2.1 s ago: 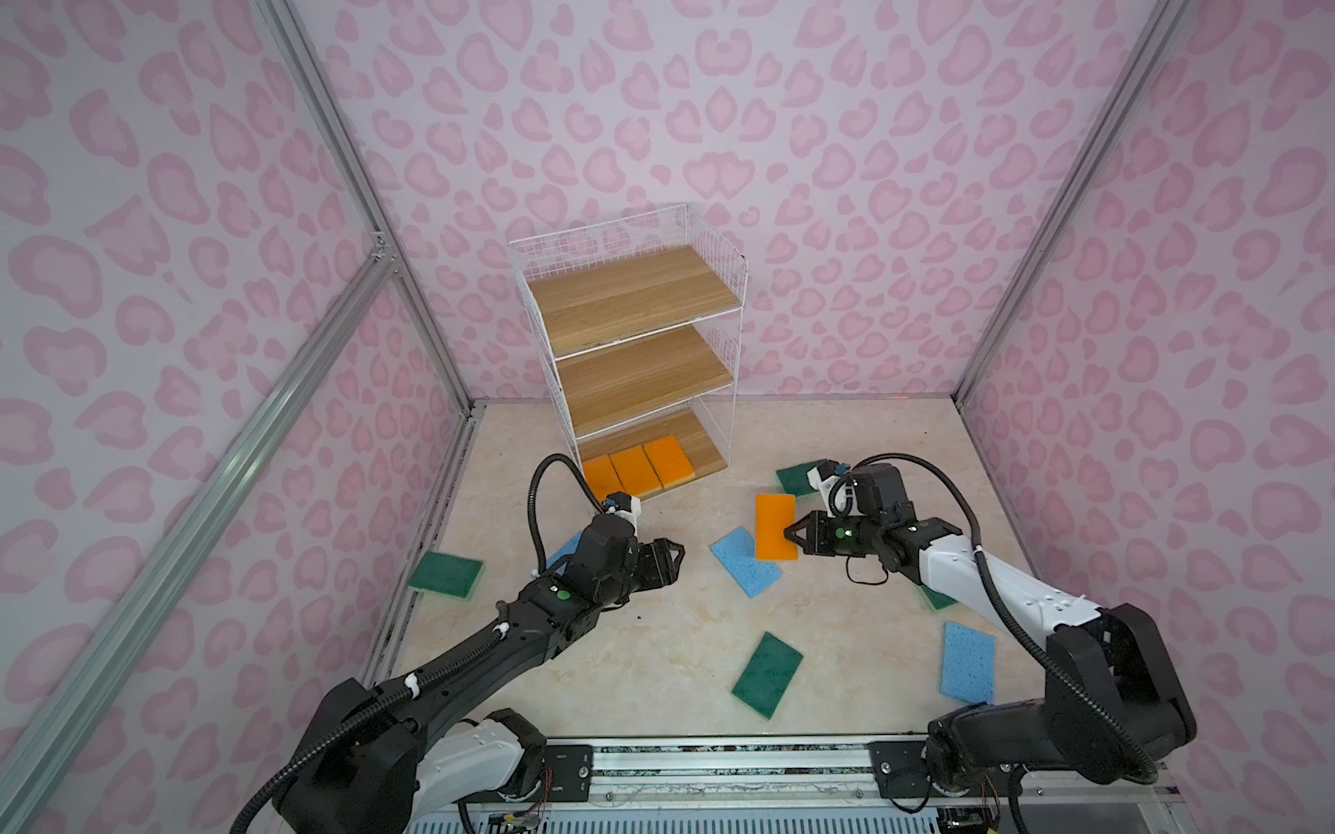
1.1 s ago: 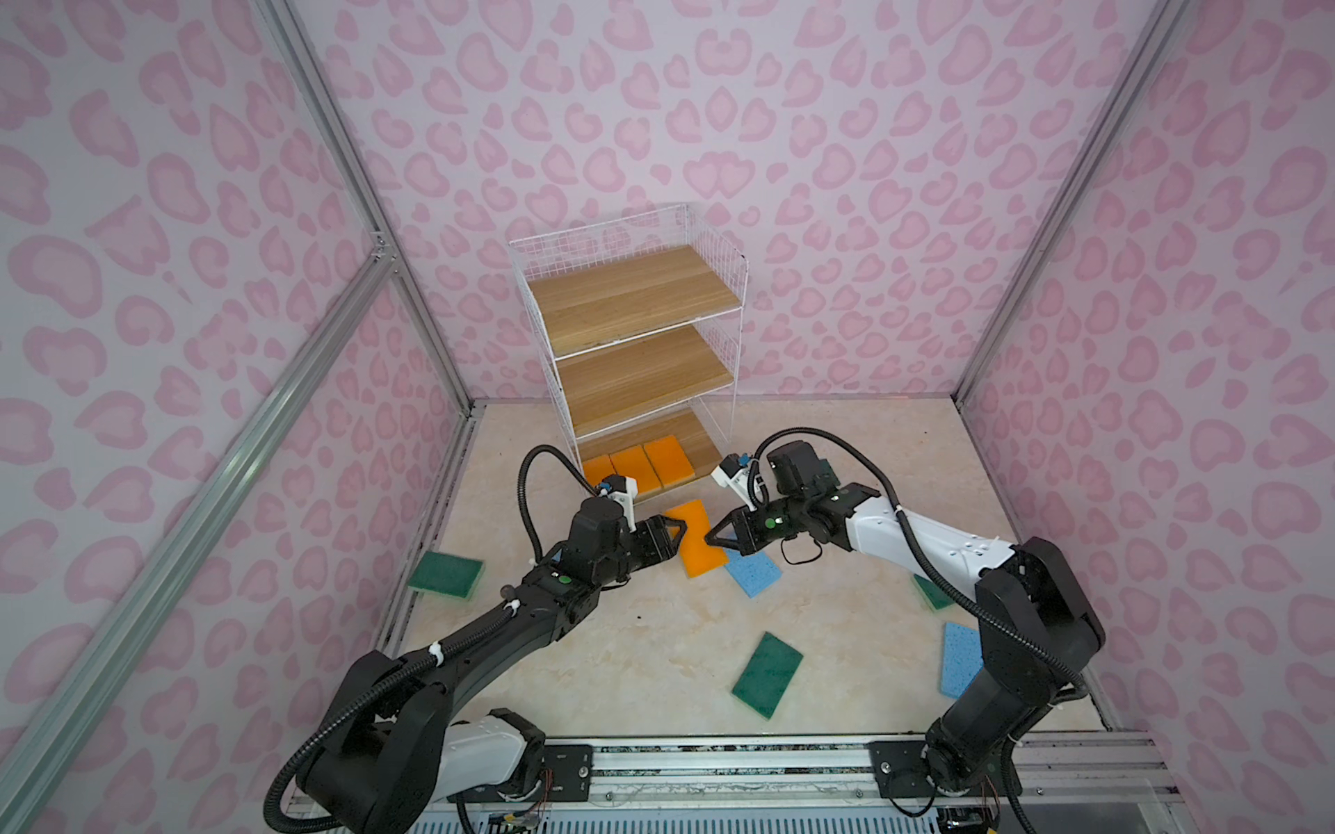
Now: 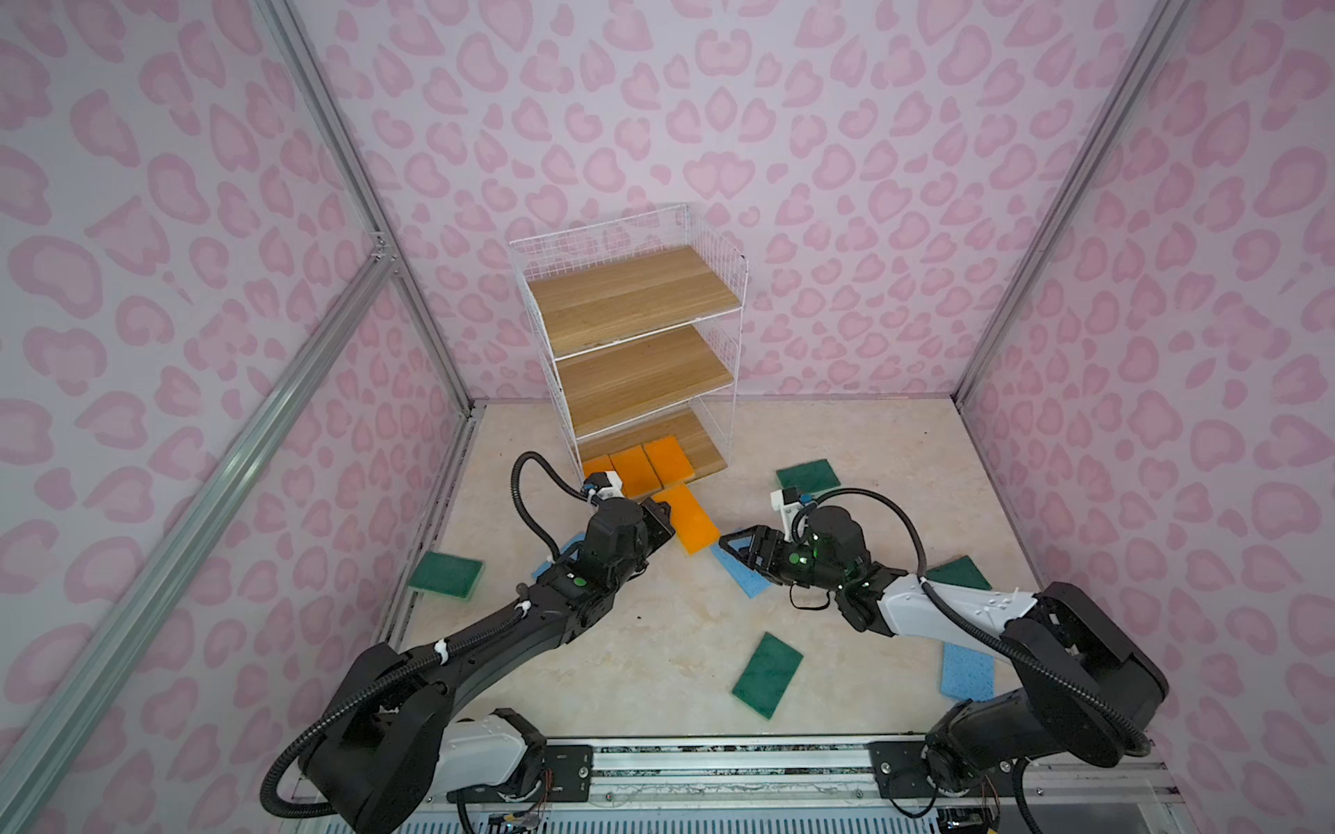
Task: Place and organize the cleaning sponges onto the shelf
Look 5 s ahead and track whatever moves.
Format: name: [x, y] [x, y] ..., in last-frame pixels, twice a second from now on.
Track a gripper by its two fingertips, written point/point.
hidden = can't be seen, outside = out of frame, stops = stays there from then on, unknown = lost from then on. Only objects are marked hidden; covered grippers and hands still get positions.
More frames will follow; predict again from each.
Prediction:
orange sponge: [688, 517] [686, 505] [687, 498] [695, 494] [709, 490] [710, 462] [704, 450] stops
robot's left gripper: [666, 506]/[668, 505] [666, 496]/[667, 495] [667, 491]/[669, 490] [671, 492]/[681, 479] [661, 509]/[698, 491] [615, 544]/[659, 526] [599, 566]/[643, 548] [599, 575]/[644, 557] [601, 575]/[646, 558] [597, 575]/[643, 558] [543, 578]/[585, 547]
robot's right gripper: [721, 540]/[738, 551] [708, 524]/[713, 538] [704, 520]/[704, 527] [710, 518]/[710, 519] [726, 516]/[726, 517] [718, 479]/[718, 479] [708, 459]/[708, 459] [708, 458]/[709, 459] [707, 458]/[707, 460] [704, 452]/[710, 471] [725, 467]/[733, 488]

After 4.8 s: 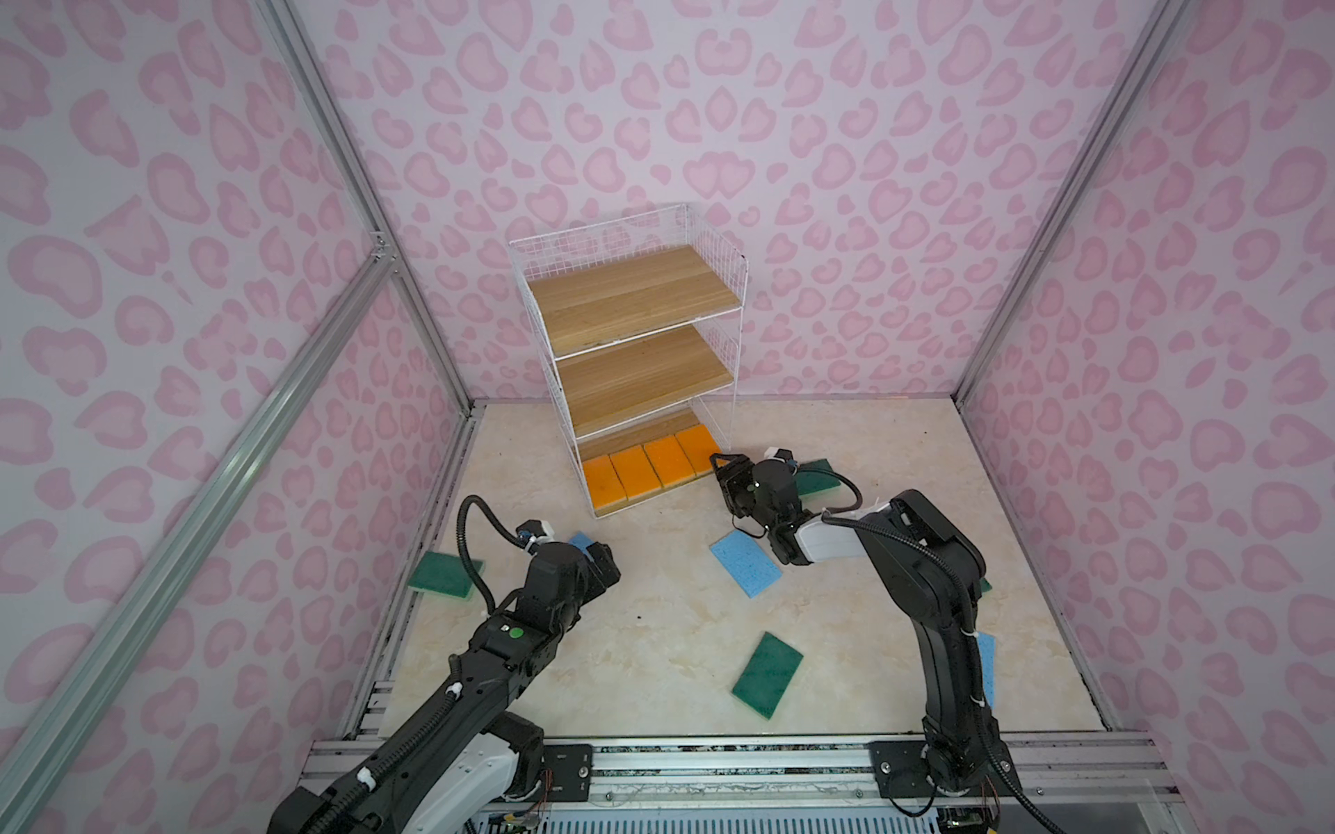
robot's left gripper: [565, 575]/[609, 549] [519, 598]/[557, 560] [541, 603]/[576, 565] [513, 607]/[542, 560] [447, 610]/[464, 555] [430, 608]/[458, 555] [432, 615]/[461, 569] [430, 604]/[458, 560] [439, 598]/[467, 556] [455, 581]/[476, 554] [509, 549]/[531, 524]
robot's right gripper: [714, 456]/[722, 477] [742, 480]/[750, 500] [751, 484]/[758, 503] [756, 483]/[762, 502] [765, 487]/[769, 506] [770, 488]/[772, 508] [773, 489]/[774, 509] [776, 489]/[774, 509] [777, 483]/[777, 502] [782, 483]/[785, 501] [748, 510]/[755, 525]

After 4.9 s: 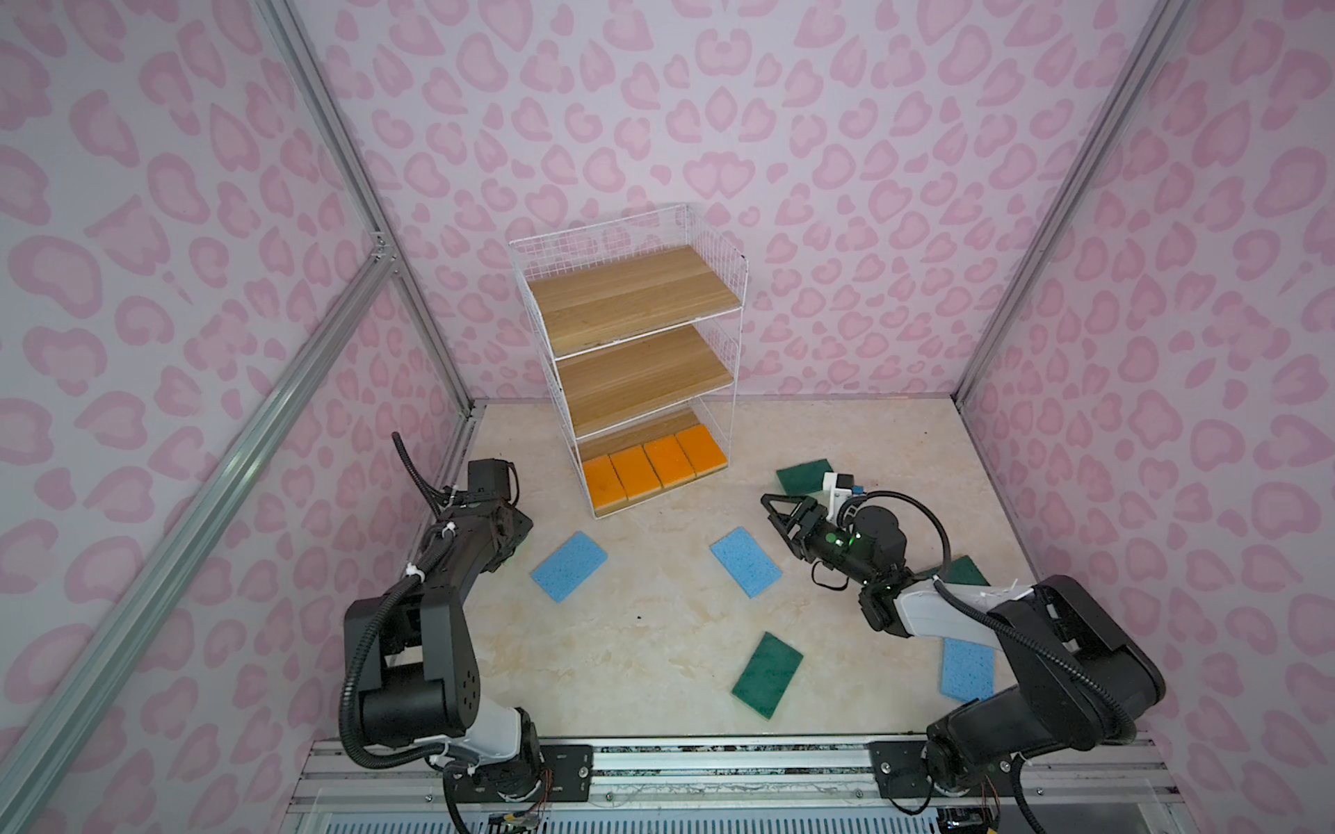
green sponge: hidden hidden [597, 502] [603, 507] [605, 507] [607, 509] [618, 520] [656, 518] [714, 490] [731, 456] [713, 434]
robot's left gripper: [492, 552]/[513, 528] [564, 532]/[584, 509] [590, 512]/[610, 490] [601, 515]/[623, 494] [602, 514]/[624, 493] [598, 517]/[628, 489] [573, 526]/[616, 492] [550, 550]/[599, 520] [552, 559]/[602, 533] stops
robot's right gripper: [764, 498]/[770, 515] [677, 538]/[685, 548] [633, 522]/[640, 533] [619, 516]/[625, 527] [618, 514]/[621, 519] [622, 514]/[623, 515] [635, 535]/[636, 535] [676, 538]/[677, 538] [735, 513]/[736, 514] [756, 480]/[756, 480] [735, 463]/[735, 463]

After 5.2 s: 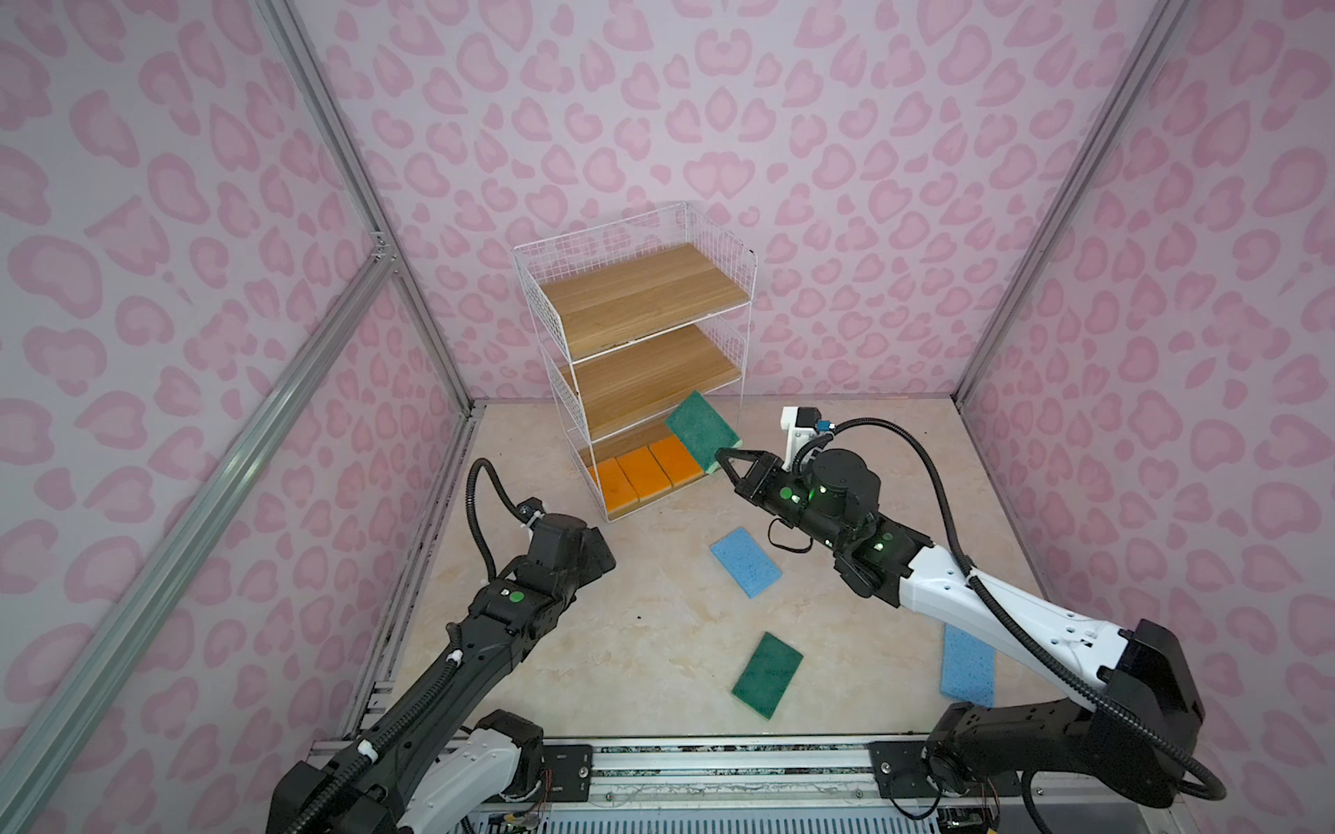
green sponge: [703, 430] [652, 398] [614, 386] [598, 393] [597, 399] stops
robot's right gripper: [719, 452]/[720, 452] [667, 419]/[668, 419] [625, 401]/[626, 401] [608, 409]/[609, 409] [597, 413]/[608, 421] [593, 415]/[616, 426] [593, 425]/[626, 435] [619, 444]/[638, 449] [620, 432]/[628, 434] [613, 427]/[616, 428] [604, 423]/[607, 424]

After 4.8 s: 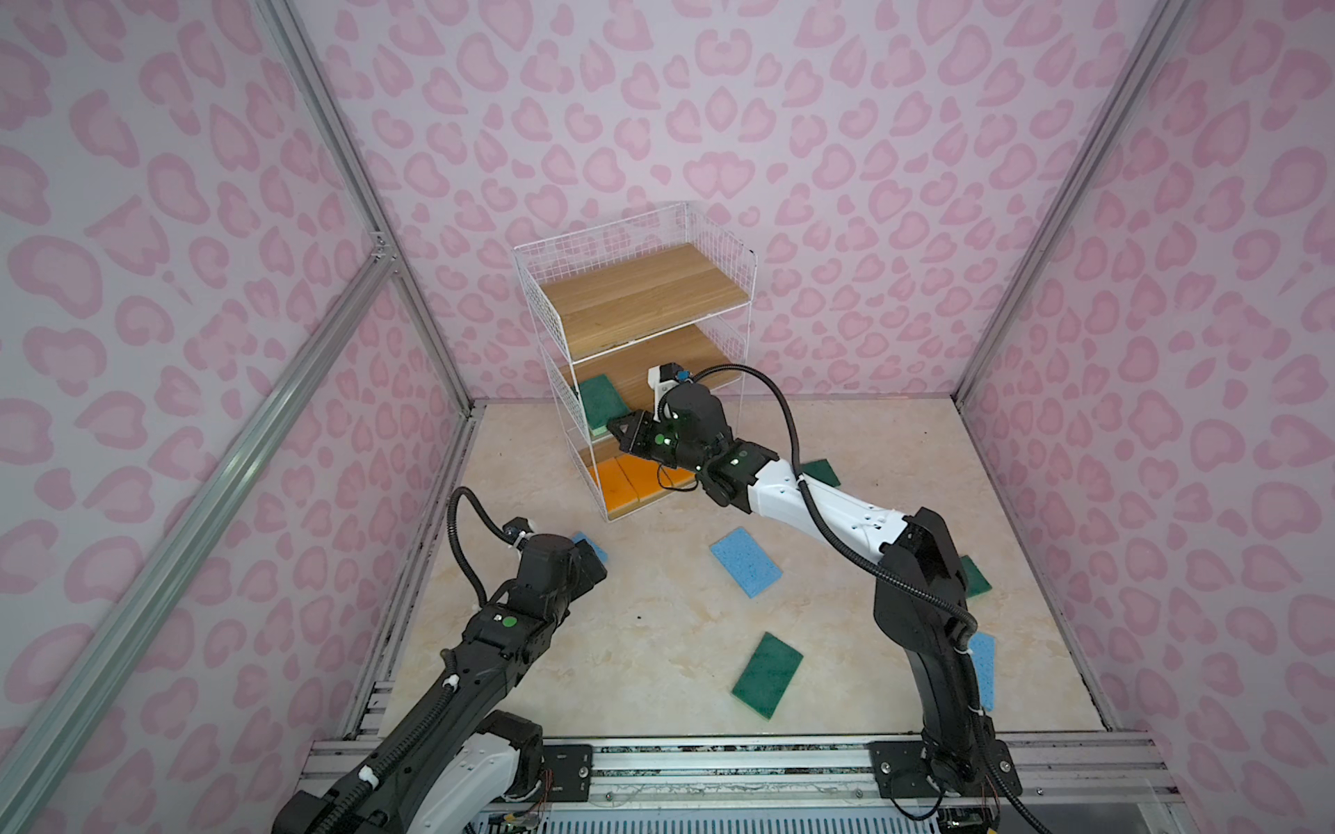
green sponge: [768, 673] [768, 673] [768, 673] [768, 673] [768, 673] [766, 670] [752, 633] [693, 564] [651, 523] [643, 512] [644, 509]
robot's left gripper: [545, 577]/[591, 549] [563, 582]/[608, 558] [648, 603]/[682, 603] [725, 624]/[753, 638] [743, 633]/[767, 649] [757, 645]/[766, 651] [751, 622]/[753, 622] [665, 548]/[667, 548] [620, 517]/[621, 516] [617, 507]/[618, 506] [616, 507]/[618, 504]
robot's right gripper: [607, 423]/[610, 424] [614, 430]/[623, 433] [747, 480]/[759, 486] [837, 498]/[847, 508] [845, 505]/[853, 515] [850, 506]/[858, 517] [843, 506]/[852, 516] [773, 525]/[788, 536] [706, 525]/[718, 534] [669, 511]/[676, 518] [666, 515]/[667, 516]

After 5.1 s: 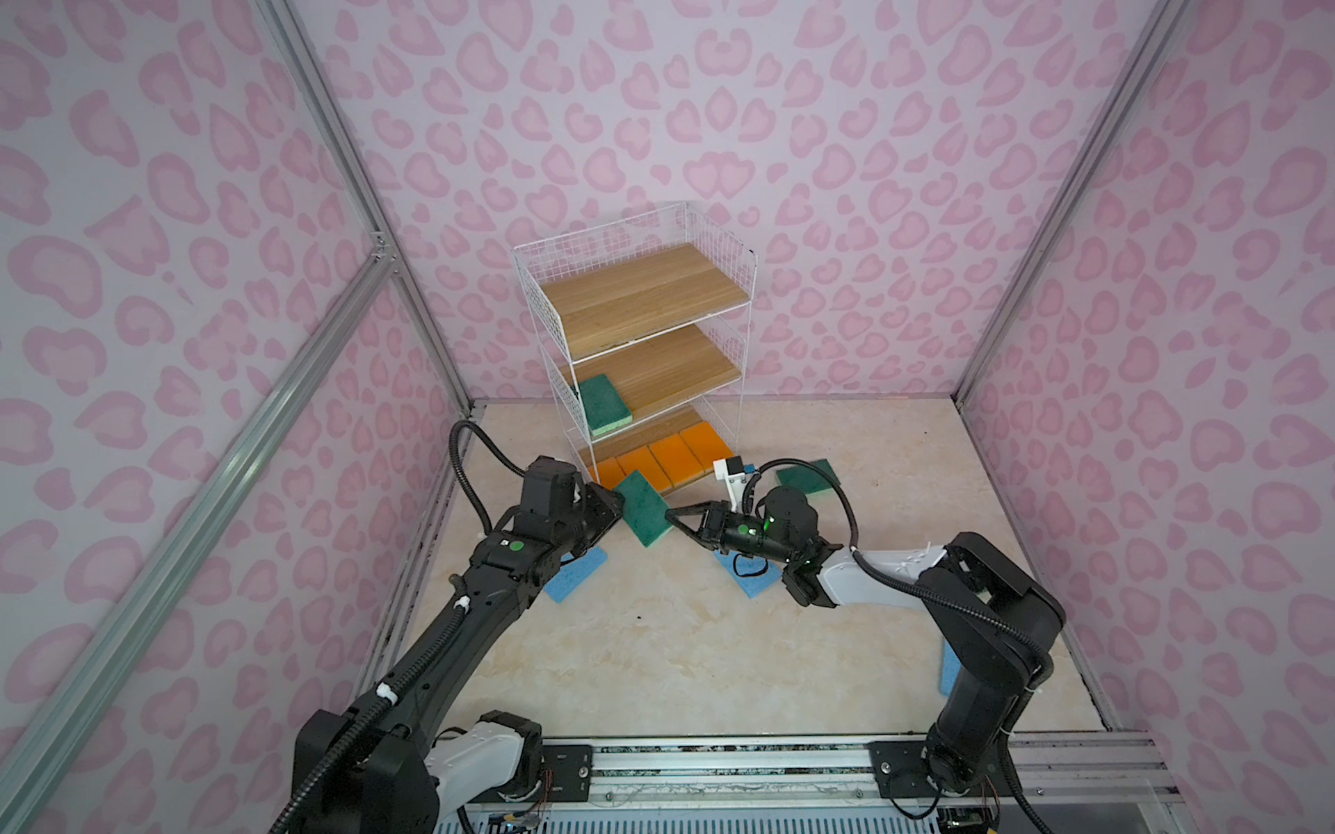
green sponge: [645, 509] [668, 472] [680, 417] [659, 388] [640, 377] [633, 380] stops
robot's left gripper: [611, 510]/[624, 497] [577, 533]/[617, 505] [571, 556]/[614, 531] [567, 556]/[611, 532] [567, 560]/[612, 538] [567, 560]/[612, 538] [567, 561]/[612, 539] [567, 561]/[612, 539] [567, 561]/[612, 539] [567, 560]/[612, 538] [586, 566]/[634, 549]
robot's right gripper: [667, 514]/[668, 515] [694, 484]/[695, 484] [704, 422]/[705, 423] [682, 393]/[682, 394] [662, 380]/[663, 381] [652, 381]/[655, 384] [649, 378]/[663, 387] [651, 391]/[670, 393] [643, 396]/[665, 395] [647, 391]/[678, 385] [752, 439]/[772, 444]

